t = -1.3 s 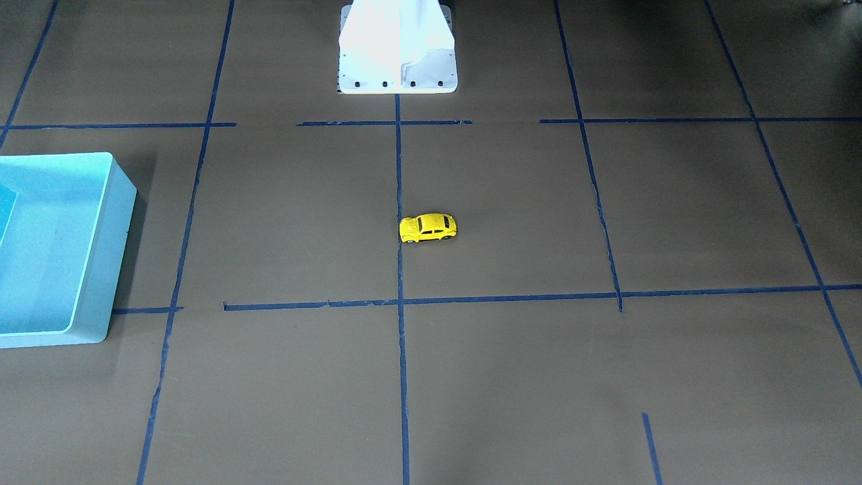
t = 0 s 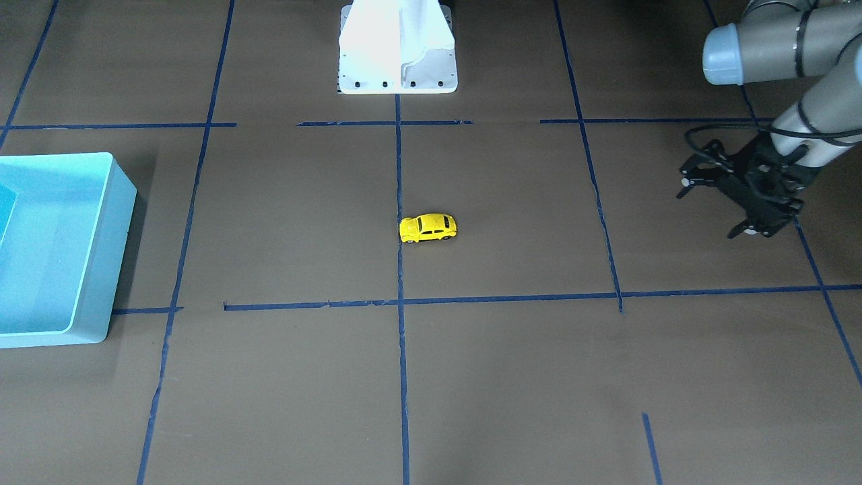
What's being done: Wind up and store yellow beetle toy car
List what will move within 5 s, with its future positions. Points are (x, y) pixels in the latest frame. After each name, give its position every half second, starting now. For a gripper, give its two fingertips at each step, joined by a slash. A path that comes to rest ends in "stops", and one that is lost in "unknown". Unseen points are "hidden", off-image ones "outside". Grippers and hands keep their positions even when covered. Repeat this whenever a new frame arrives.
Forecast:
robot's left gripper: (729, 233)/(682, 197) (608, 242)/(573, 196) (482, 200)/(464, 151) (430, 219)/(420, 172) (412, 237)/(406, 193) (410, 244)/(404, 201) (412, 250)/(406, 208) (413, 250)/(407, 210) (412, 249)/(407, 211) (413, 250)/(409, 216) (412, 249)/(409, 222)

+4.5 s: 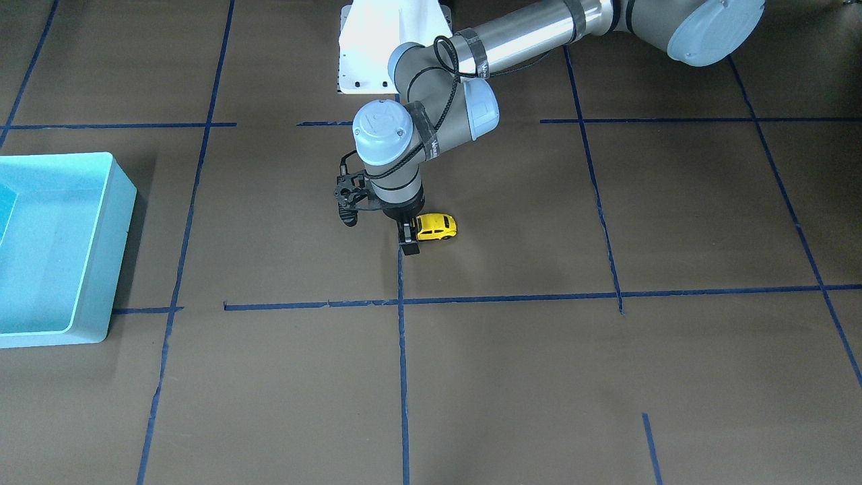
yellow beetle toy car: (428, 228) (429, 230) (416, 224) (403, 219) (394, 215) (385, 212) (396, 213) (408, 214) (425, 213) (404, 214) (364, 215)
robot's left gripper: (413, 250)/(409, 216) (412, 249)/(409, 222) (397, 242)/(396, 220) (367, 216)/(368, 194) (368, 219)/(370, 196) (366, 223)/(368, 200) (373, 225)/(375, 203) (387, 227)/(389, 206) (405, 226)/(406, 205) (418, 228)/(419, 207) (429, 230)/(430, 200)

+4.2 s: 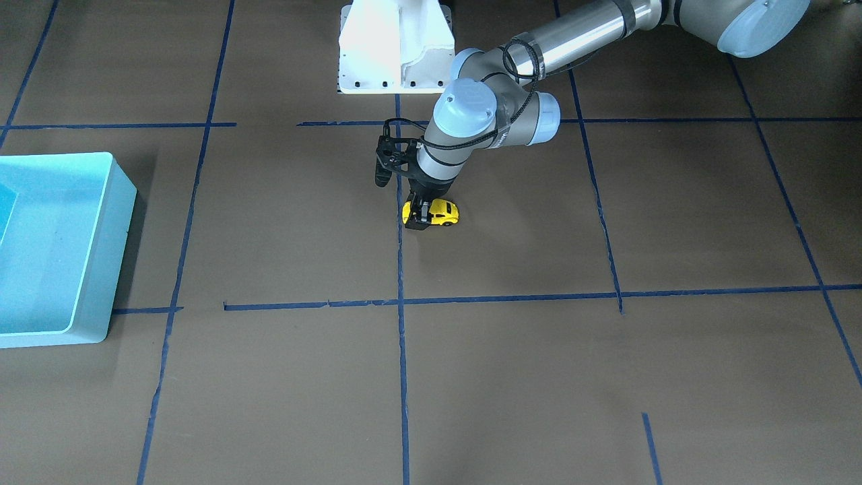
yellow beetle toy car: (431, 213) (391, 214) (351, 216) (311, 217) (239, 220) (167, 222) stops
robot's left gripper: (409, 227)/(411, 205) (421, 228)/(422, 207) (435, 228)/(435, 193) (471, 224)/(470, 187) (539, 240)/(535, 201) (681, 231)/(657, 191) (823, 202)/(778, 166) outside outside outside outside
robot's right gripper: outside outside outside outside outside outside outside (30, 169)/outside (91, 162)/(36, 200) (132, 161)/(94, 207) (160, 161)/(140, 208)

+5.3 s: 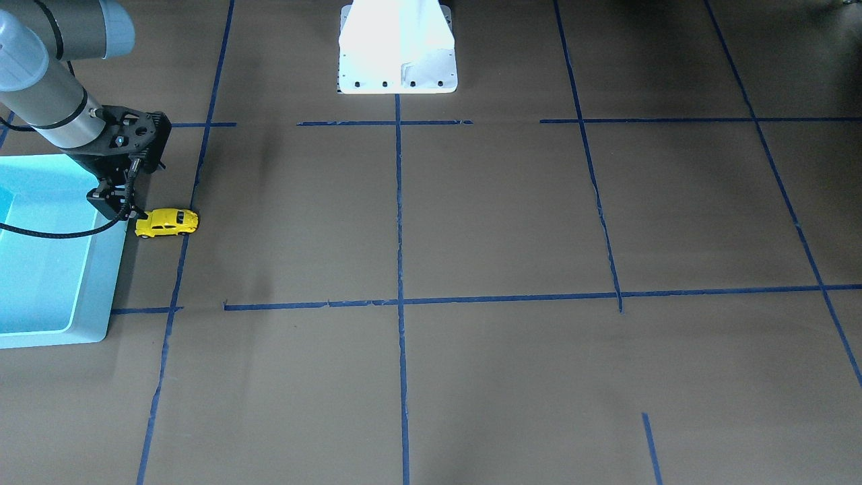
yellow beetle toy car: (167, 222) (167, 222) (167, 222) (167, 222) (168, 221) (169, 220) (168, 219) (148, 215) (98, 210) (48, 204) (15, 212)
robot's right gripper: (165, 173)/(151, 218) (170, 187)/(159, 230) (176, 191)/(167, 234) (175, 196)/(166, 239) (175, 198)/(166, 240) (179, 197)/(173, 237) (177, 207)/(175, 229) (178, 198)/(174, 218) (144, 181)/(137, 203) (44, 189)/(35, 212) (21, 202)/(13, 225)

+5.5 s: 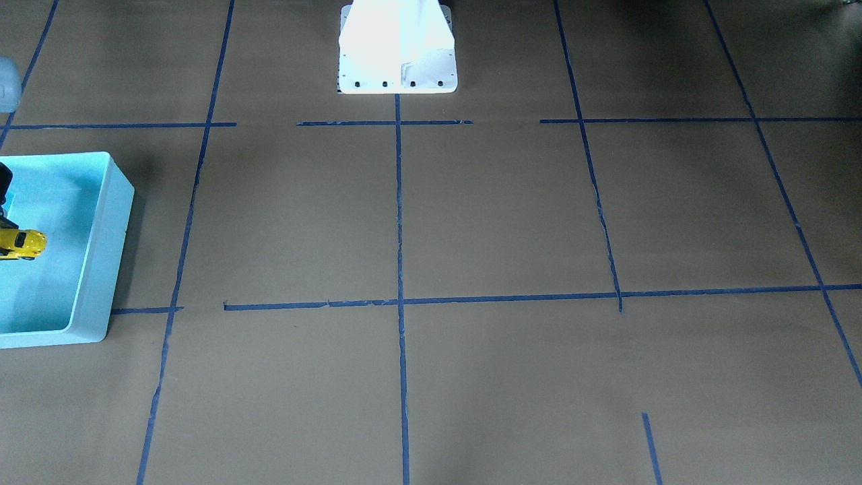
yellow beetle toy car: (15, 244) (34, 253) (51, 251) (57, 251) stops
robot's right gripper: (25, 233)/(17, 255) (47, 245)/(39, 266) (69, 242)/(63, 262) (72, 230)/(61, 270) (32, 219)/(8, 268) outside outside outside outside outside outside

